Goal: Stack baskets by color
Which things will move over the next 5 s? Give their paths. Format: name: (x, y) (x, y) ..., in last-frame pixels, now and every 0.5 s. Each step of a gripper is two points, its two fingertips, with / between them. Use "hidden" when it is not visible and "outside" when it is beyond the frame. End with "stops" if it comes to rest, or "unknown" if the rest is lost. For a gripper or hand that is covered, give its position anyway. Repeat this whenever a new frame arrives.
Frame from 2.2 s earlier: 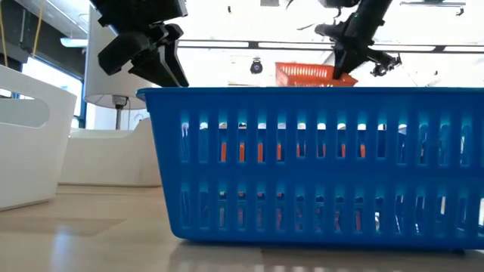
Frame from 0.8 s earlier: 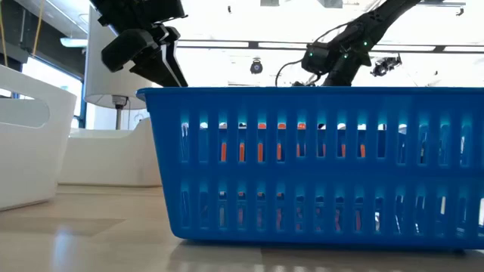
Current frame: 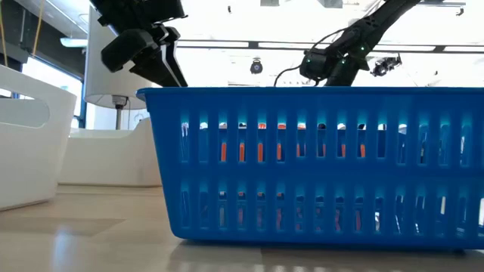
robot's left gripper: (186, 86)/(182, 92) (185, 86)/(181, 92) (185, 86)/(181, 92) (175, 86)/(168, 91) (155, 98)/(144, 100) (157, 108)/(148, 110) (155, 131)/(145, 135) (154, 141)/(152, 143) (158, 136)/(158, 136) (163, 123)/(163, 123) (158, 131)/(158, 131)
robot's right gripper: (310, 142)/(310, 142) (303, 138)/(309, 141) (298, 122)/(303, 125) (301, 107)/(305, 110) (299, 99)/(302, 102) (322, 93)/(325, 96) (350, 83)/(352, 87) (370, 72)/(371, 76) (371, 68)/(373, 72) (363, 70)/(366, 73) (362, 69)/(365, 73)

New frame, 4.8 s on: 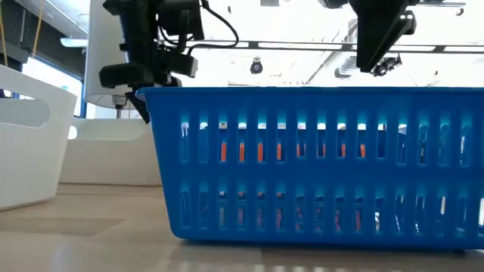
white basket with handles: (123, 153) (124, 153) (132, 138) (158, 98) (201, 52) (228, 46) (249, 47) (261, 56) (274, 66) (276, 90) (265, 134)
robot's left gripper: (157, 131)/(157, 131) (161, 131)/(161, 131) (168, 114)/(168, 114) (185, 75)/(185, 75) (213, 37)/(213, 37) (238, 18)/(238, 18) (253, 31)/(253, 31) (263, 62)/(263, 62) (274, 49)/(274, 49) (280, 79)/(280, 79) (274, 110)/(274, 110)
robot's right gripper: (362, 70)/(365, 73) (362, 69)/(365, 73) (362, 69)/(365, 73) (360, 69)/(363, 72) (332, 56)/(337, 59) (337, 24)/(342, 27) (346, 33)/(351, 36) (349, 35)/(354, 37) (351, 36)/(356, 38) stops

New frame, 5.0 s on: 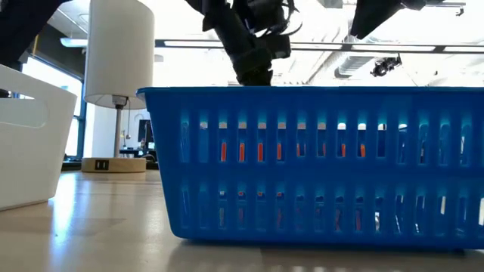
orange slotted basket: (293, 183) (293, 183) (293, 183) (293, 183) (293, 183) (293, 183) (293, 183) (297, 178) (316, 164) (349, 146) (383, 128)
large blue slotted basket: (321, 166) (321, 166) (321, 166) (321, 166) (321, 166) (321, 166) (321, 166) (320, 166) (315, 162) (308, 150) (301, 138)
white basket with handles: (265, 134) (263, 144) (263, 150) (263, 150) (263, 150) (263, 150) (263, 150) (263, 150) (263, 150) hidden hidden
robot's left gripper: (274, 110)/(274, 110) (273, 114)/(272, 114) (261, 78)/(260, 76) (227, 43)/(224, 35) (206, 61)/(201, 53) (173, 65)/(167, 58) (153, 73)/(145, 69) (145, 69)/(133, 65) stops
robot's right gripper: (354, 37)/(359, 39) (355, 37)/(360, 40) (357, 38)/(361, 40) (362, 48)/(368, 53) (361, 57)/(372, 67) (365, 86)/(380, 95) (348, 120)/(370, 126) (354, 158)/(376, 158) (377, 157)/(379, 157) (387, 136)/(388, 135) (410, 104)/(410, 104)

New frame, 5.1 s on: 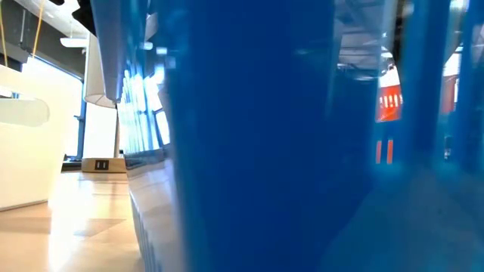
orange slotted basket: (389, 124) (377, 74) (367, 34) hidden hidden hidden hidden hidden hidden hidden hidden
robot's left gripper: (146, 68)/(135, 64) (147, 68)/(135, 64) (151, 65)/(139, 61) (158, 64)/(148, 60) (159, 63)/(148, 60) (161, 64)/(151, 62) (161, 64)/(151, 62) (161, 64)/(151, 62) (160, 64)/(150, 63) (159, 65)/(149, 64) (147, 71)/(137, 69)
robot's right gripper: (412, 101)/(412, 101) (419, 69)/(419, 69) (362, 38)/(362, 38) (306, 49)/(306, 49) (298, 86)/(298, 86) (296, 124)/(296, 124) (302, 126)/(302, 126) (306, 130)/(306, 130) (299, 137)/(299, 137) (298, 136)/(303, 137) (300, 119)/(308, 122)

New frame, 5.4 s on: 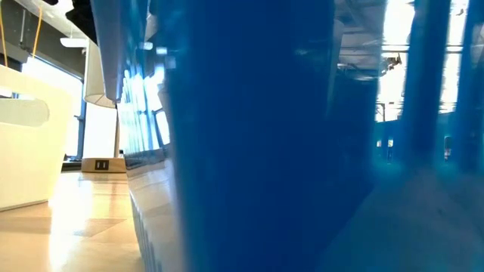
white basket with handles: (27, 139) (27, 139) (27, 139) (27, 139) (27, 139) (33, 137) (39, 134) (64, 64) (116, 32) hidden hidden
robot's left gripper: (140, 71)/(127, 66) (121, 80)/(108, 73) (74, 76)/(45, 59) (47, 94)/outside (34, 125)/outside (20, 141)/(0, 141) (28, 136)/(27, 136) (99, 82)/(99, 82) (173, 34)/(173, 34) (217, 6)/(217, 6) outside
robot's right gripper: (314, 102)/(321, 105) (336, 93)/(342, 94) (341, 87)/(346, 89) (344, 84)/(349, 86) (347, 84)/(351, 86) (350, 84)/(355, 86) (350, 84)/(355, 86) (353, 83)/(357, 86) (350, 84)/(356, 86) (344, 86)/(351, 86) (327, 70)/(335, 70)

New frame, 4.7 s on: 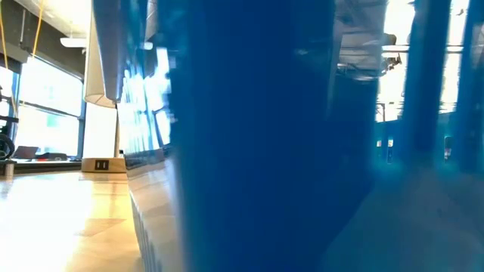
robot's left gripper: (227, 3)/(227, 3) outside (249, 20)/(249, 20) (259, 63)/(259, 63) (256, 95)/(256, 95) (248, 111)/(248, 111) (249, 109)/(247, 111) (236, 75)/(233, 75) (193, 47)/(187, 40) (160, 64)/(151, 57) (152, 67)/(143, 60)
robot's right gripper: (341, 86)/(349, 86) (321, 60)/(329, 61) (329, 63)/(336, 63) (331, 63)/(338, 63) (331, 63)/(338, 63) (331, 63)/(338, 63) (331, 63)/(338, 63) (332, 50)/(339, 53) (330, 3)/(334, 13) outside/(316, 2) outside/(306, 16)

